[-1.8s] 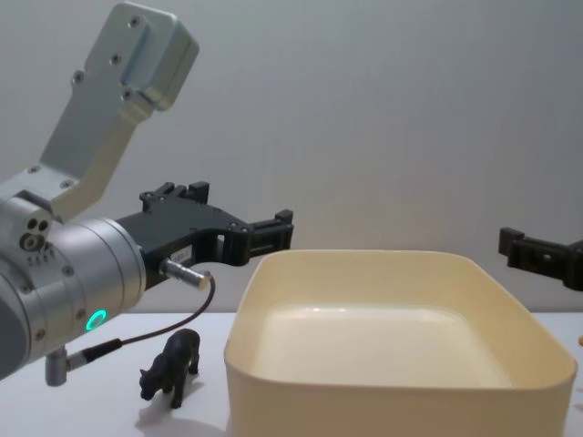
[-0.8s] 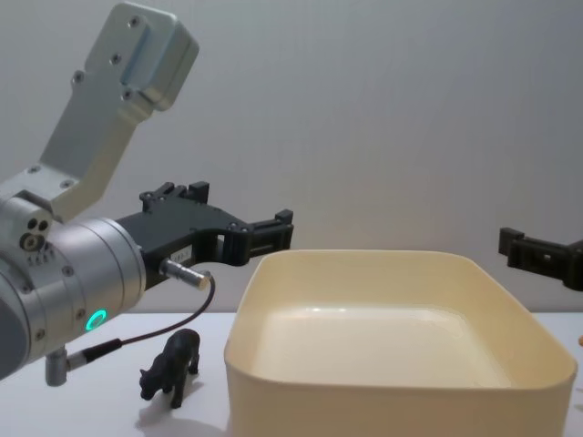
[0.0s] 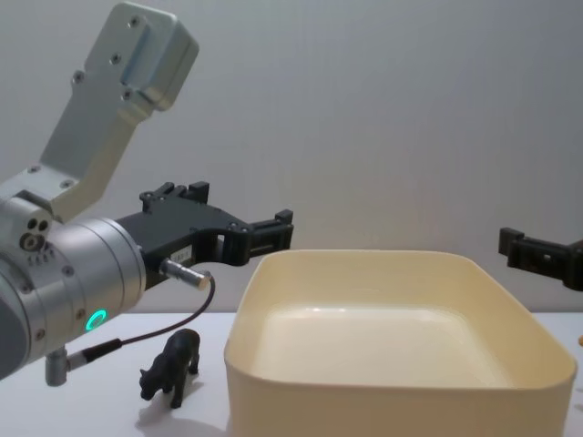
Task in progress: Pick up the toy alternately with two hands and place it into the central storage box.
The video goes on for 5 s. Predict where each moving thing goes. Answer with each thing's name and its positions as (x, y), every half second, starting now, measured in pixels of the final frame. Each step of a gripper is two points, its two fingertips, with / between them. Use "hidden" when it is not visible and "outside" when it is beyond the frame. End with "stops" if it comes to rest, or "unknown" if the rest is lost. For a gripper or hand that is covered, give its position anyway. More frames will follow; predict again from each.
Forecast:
tan toy calf: (581, 341) (581, 341) (581, 341) (581, 341) (581, 341) (581, 341) (581, 344) (581, 349) (581, 355) (579, 328) (571, 242)
right gripper: (507, 240)/(581, 221) (507, 240)/(581, 221) (513, 241)/(581, 222) (517, 241)/(581, 222) outside outside outside outside outside outside (574, 260)/(581, 249)

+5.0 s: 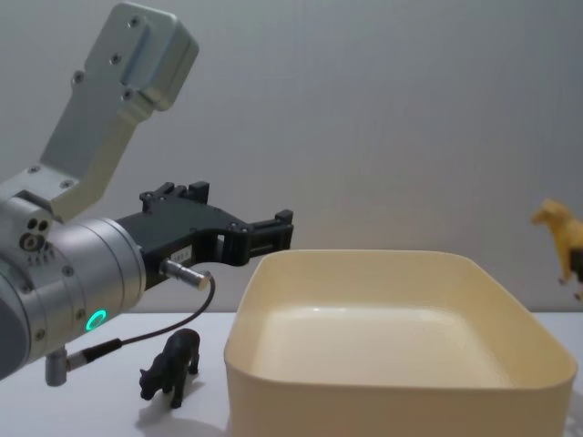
tan toy calf: (571, 242) (519, 287) (466, 332) (445, 351) stops
right gripper: (574, 260)/(581, 249) (497, 243)/(531, 225) (420, 225)/(478, 200) (449, 215)/(520, 188) (509, 211)/(581, 187) outside outside outside outside outside outside

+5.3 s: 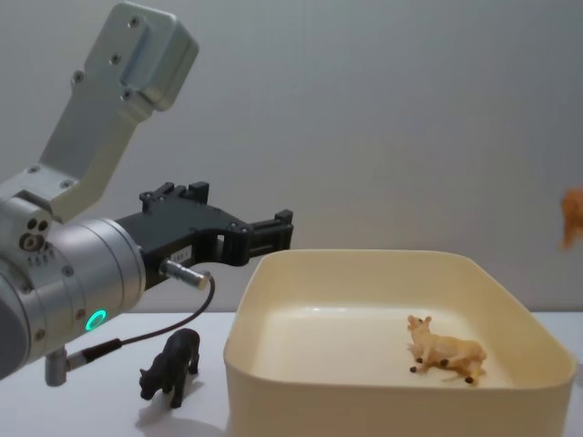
brown toy animal: (578, 216) (501, 283) (440, 336) hidden hidden hidden hidden hidden hidden hidden hidden
left gripper: (200, 189)/(285, 218) (200, 189)/(285, 218) (200, 189)/(285, 218) (200, 189)/(285, 218) (177, 197)/(265, 224) (137, 225)/(225, 250) (120, 267)/(201, 294) (103, 309)/(177, 337) (92, 337)/(158, 365) (102, 340)/(162, 369) (118, 347)/(174, 378)
right gripper: outside outside (432, 205)/(472, 197) (433, 201)/(495, 192) (477, 182)/(546, 176) (496, 173)/(565, 169) (500, 171)/(568, 167) (503, 169)/(572, 166) stops

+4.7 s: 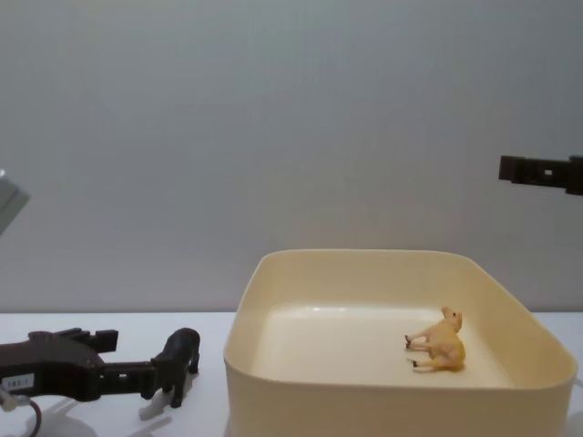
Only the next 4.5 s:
black toy cow: (172, 365) (172, 365) (172, 364) (172, 363) (171, 362) (149, 320) (150, 230) (209, 214) (268, 197) (303, 187)
left gripper: (110, 340)/(169, 371) (123, 352)/(178, 382) (129, 360)/(170, 382) (135, 367)/(163, 382) (139, 373)/(157, 382) (119, 333)/(137, 341) (118, 241)/(138, 251) (177, 222)/(192, 231) (235, 202)/(245, 211) (270, 190)/(278, 199)

